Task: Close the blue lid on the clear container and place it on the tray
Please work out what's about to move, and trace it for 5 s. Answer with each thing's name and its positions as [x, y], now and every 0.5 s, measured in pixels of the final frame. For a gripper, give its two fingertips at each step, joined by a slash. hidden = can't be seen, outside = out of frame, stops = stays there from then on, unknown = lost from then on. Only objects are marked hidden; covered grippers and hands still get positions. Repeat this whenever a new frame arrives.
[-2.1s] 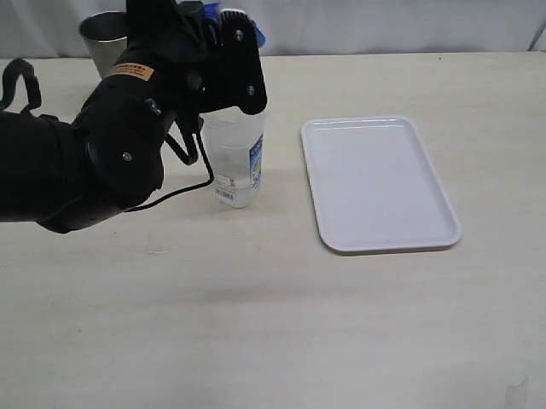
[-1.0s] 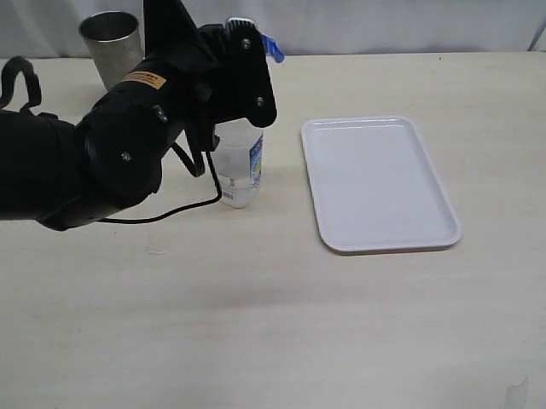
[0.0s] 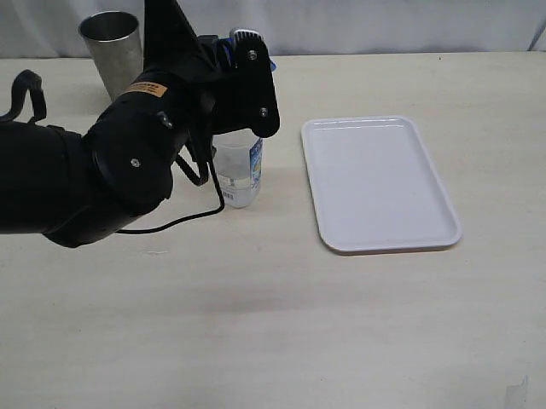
blue lid: [234, 58] [239, 66] [238, 75] [241, 79] [244, 82] [236, 88] stops
robot's left gripper: [213, 44]/[214, 47] [218, 56]/[219, 58] [220, 69]/[221, 71] [226, 71]/[227, 73] [226, 71]/[227, 73] [217, 85]/[218, 87] [225, 91]/[226, 93] [223, 103]/[224, 105] [227, 113]/[227, 115] [228, 120]/[228, 122] [225, 122]/[225, 125]

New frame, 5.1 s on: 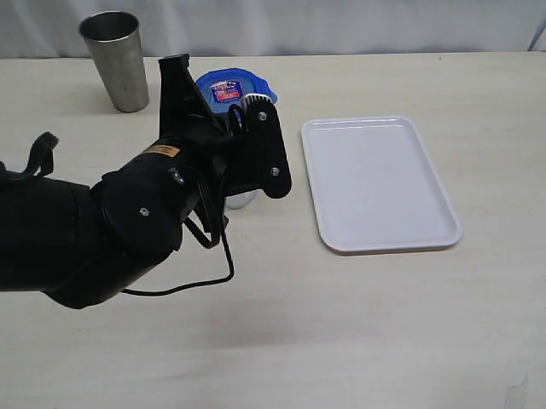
robot's left gripper: [225, 122]/[225, 125] [228, 120]/[229, 122] [231, 123]/[232, 125] [227, 122]/[228, 125] [220, 101]/[230, 144] [143, 110]/[172, 160] [124, 130]/[124, 130] [102, 16]/[102, 16] [148, 40]/[148, 40] [178, 61]/[178, 61] [185, 77]/[185, 77]

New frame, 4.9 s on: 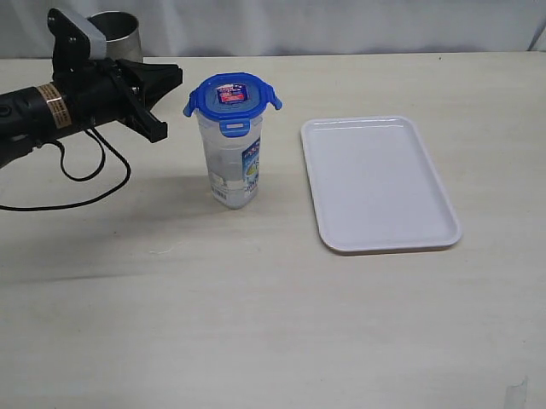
robot's left gripper: [184, 75]/[184, 75] [184, 80]/[184, 80] [184, 79]/[184, 79] [186, 84]/[186, 84] [186, 85]/[186, 85] [186, 85]/[186, 85] [193, 92]/[193, 92] [194, 95]/[194, 95] [196, 100]/[196, 100] [194, 97]/[194, 97] [183, 94]/[183, 94]
robot's right gripper: outside outside outside outside [383, 84]/[386, 82] [292, 140]/[294, 138] [280, 148]/[281, 146] stops

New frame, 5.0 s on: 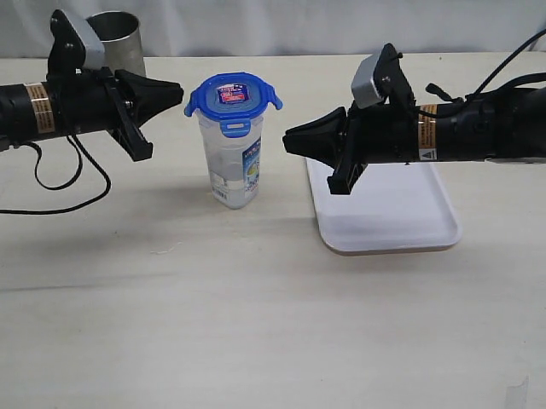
robot's left gripper: [183, 94]/[183, 94] [186, 87]/[186, 87] [186, 90]/[186, 90] [193, 100]/[193, 100] [195, 106]/[195, 106] [197, 111]/[197, 111] [187, 108]/[187, 108] [192, 115]/[192, 115] [185, 115]/[185, 115] [182, 108]/[182, 108] [182, 106]/[182, 106]
robot's right gripper: [281, 145]/[282, 143] [281, 145]/[282, 143] [281, 145]/[282, 143] [281, 145]/[282, 143] [281, 145]/[282, 143] [282, 145]/[283, 143] [282, 145]/[283, 143] [282, 145]/[283, 143] [287, 119]/[289, 118] [300, 85]/[302, 83] [276, 102]/[278, 100]

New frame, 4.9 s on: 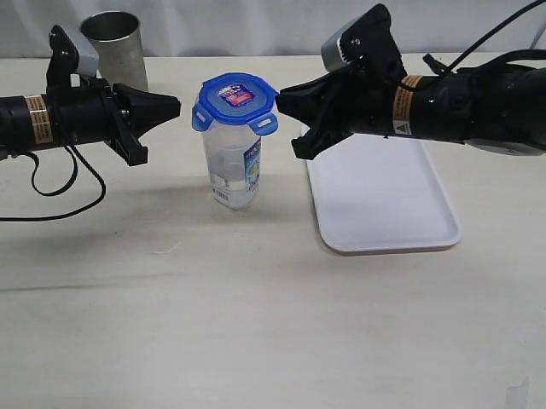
robot's left gripper: [181, 107]/[181, 107] [184, 104]/[184, 104] [185, 105]/[185, 105] [185, 105]/[185, 105] [185, 105]/[185, 105] [186, 104]/[186, 104] [189, 106]/[189, 106] [193, 115]/[193, 115] [194, 119]/[194, 119] [194, 122]/[194, 122] [190, 122]/[190, 122]
robot's right gripper: [275, 102]/[277, 100] [273, 100]/[275, 98] [274, 98]/[277, 97] [272, 100]/[274, 98] [270, 99]/[272, 97] [265, 103]/[267, 101] [263, 106]/[265, 103] [263, 105]/[265, 103] [263, 105]/[265, 103] [278, 92]/[280, 90] outside

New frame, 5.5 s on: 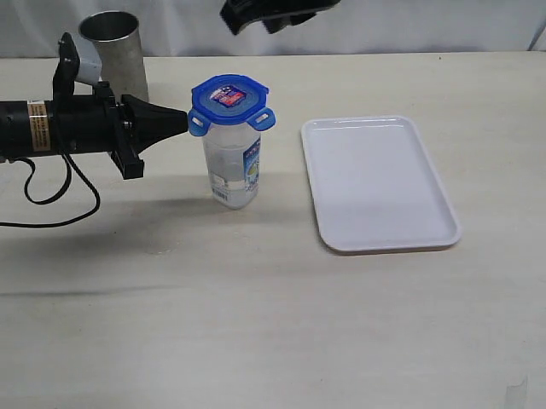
robot's left gripper: [190, 122]/[190, 122] [189, 120]/[189, 120] [189, 118]/[189, 118] [191, 116]/[191, 116] [192, 122]/[192, 122] [193, 126]/[193, 126] [150, 120]/[150, 120] [168, 151]/[168, 151] [159, 134]/[197, 173] [215, 138]/[254, 187] [232, 131]/[269, 177]
robot's right gripper: [265, 26]/[269, 24] [217, 93]/[220, 91] [209, 103]/[212, 101] [210, 104]/[213, 102] [219, 101]/[221, 99] stops

